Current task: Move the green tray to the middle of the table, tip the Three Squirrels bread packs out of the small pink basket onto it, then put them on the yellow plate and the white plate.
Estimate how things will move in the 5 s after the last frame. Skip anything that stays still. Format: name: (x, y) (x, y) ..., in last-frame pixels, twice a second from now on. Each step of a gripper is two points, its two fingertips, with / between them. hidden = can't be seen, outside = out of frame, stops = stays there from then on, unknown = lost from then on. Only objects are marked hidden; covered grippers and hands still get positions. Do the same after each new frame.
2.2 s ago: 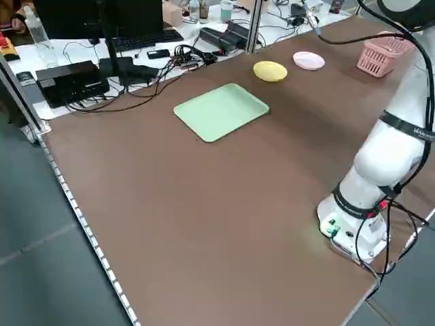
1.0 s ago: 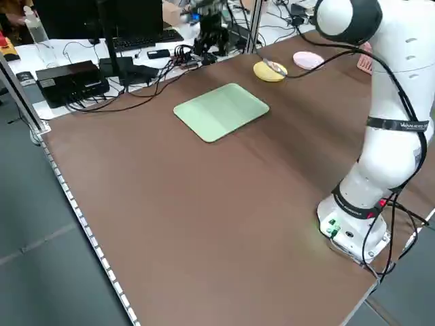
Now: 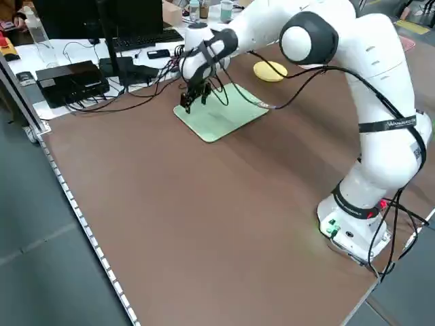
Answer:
green tray: (221, 112) (221, 112) (222, 111) (223, 110) (244, 111) (278, 112) (313, 113) (336, 99) (341, 96) stops
robot's left gripper: (203, 103)/(189, 111) (197, 109)/(183, 119) (196, 121)/(185, 128) (190, 124)/(189, 125) (205, 126)/(204, 126) (243, 135)/(242, 135) (284, 123)/(283, 124) (322, 106)/(321, 107) (317, 102)/(313, 105) (282, 67)/(271, 75) (248, 35)/(234, 42)
robot's right gripper: outside outside outside outside outside outside outside outside outside (392, 19)/(385, 21) (386, 34)/(379, 37)

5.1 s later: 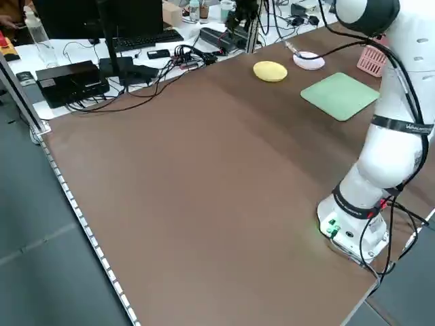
small pink basket: (385, 54) (385, 54) (385, 54) (385, 54) (385, 54) (383, 50) (382, 45) (379, 36) (373, 31) (357, 43) (341, 56)
robot's left gripper: (245, 30)/(231, 37) (241, 21)/(226, 29) (244, 15)/(226, 23) (258, 7)/(239, 14) (264, 2)/(245, 9) (253, 8)/(235, 16) (251, 9)/(233, 16) (250, 10)/(232, 18) stops
robot's right gripper: (386, 36)/(379, 40) (384, 47)/(378, 51) (380, 51)/(375, 54) (379, 53)/(375, 56) (378, 57)/(376, 59) (377, 58)/(376, 58) (378, 48)/(378, 49) (384, 29)/(383, 29) (375, 27)/(375, 27) (361, 28)/(361, 27) (344, 44)/(344, 43)

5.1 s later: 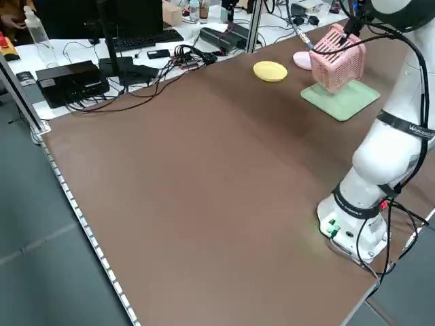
small pink basket: (338, 58) (338, 65) (337, 71) (336, 73) (334, 74) (337, 75) stops
robot's right gripper: (341, 46)/(341, 45) (344, 54)/(344, 53) (342, 60)/(342, 59) (339, 59)/(339, 58) (337, 60)/(337, 59) (342, 59)/(342, 58) (348, 58)/(348, 57) (352, 55)/(352, 54) (352, 52)/(353, 50) (353, 55)/(353, 53) (356, 53)/(357, 52)

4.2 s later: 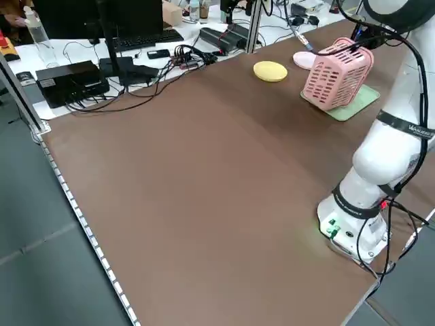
small pink basket: (338, 74) (339, 74) (339, 75) (338, 76) (337, 74) (340, 72) (344, 71) (347, 70) stops
robot's right gripper: (352, 53)/(353, 52) (354, 54)/(355, 53) (357, 54)/(358, 52) (354, 54)/(355, 52) (353, 51)/(354, 50) (357, 49)/(358, 48) (362, 50)/(363, 49) (366, 51)/(367, 50) (368, 52)/(369, 51) (371, 52)/(372, 50) (373, 52)/(374, 50)

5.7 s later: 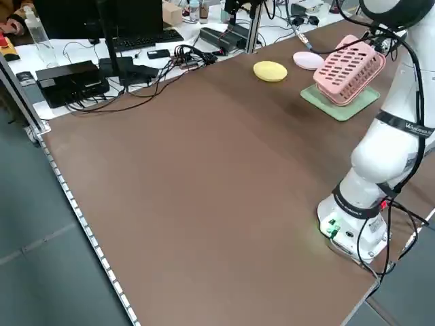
small pink basket: (349, 70) (347, 71) (345, 73) (343, 70) (342, 64) (340, 53) (339, 42) (341, 36) (350, 38) (364, 36) (373, 36)
robot's left gripper: (251, 18)/(233, 24) (250, 18)/(232, 24) (248, 19)/(231, 24) (249, 19)/(231, 24) (248, 19)/(230, 24) (248, 19)/(230, 24) (249, 20)/(231, 26) (257, 32)/(240, 38) (266, 35)/(251, 41) (289, 31)/(277, 39) (307, 39)/(305, 51)
robot's right gripper: (369, 52)/(370, 51) (367, 53)/(368, 51) (364, 55)/(365, 53) (367, 51)/(368, 49) (365, 45)/(366, 44) (363, 40)/(364, 39) (363, 17)/(364, 15) (363, 9)/(364, 8) (367, 14)/(367, 13) (375, 11)/(376, 10) (388, 15)/(388, 15)

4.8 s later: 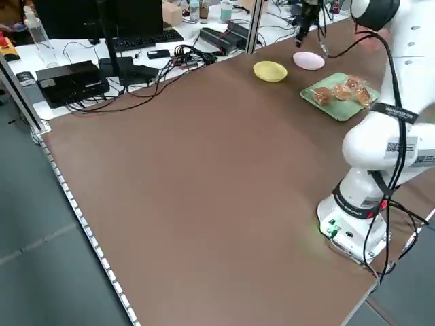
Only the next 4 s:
small pink basket: (372, 35) (375, 37) (377, 39) (380, 41) (382, 45) (384, 49) (384, 53) stops
robot's left gripper: (303, 37)/(297, 47) (314, 42)/(316, 53) (325, 55)/(327, 65) (333, 63)/(338, 74) (336, 72)/(343, 81) (338, 81)/(345, 90) (339, 86)/(347, 95) (337, 89)/(344, 98) (336, 88)/(340, 94)
robot's right gripper: (385, 12)/(385, 11) (389, 18)/(389, 18) (387, 26)/(387, 26) (385, 34)/(385, 34) (388, 40)/(387, 40) (385, 43)/(384, 44) (384, 49)/(383, 50) (387, 33)/(379, 37) outside

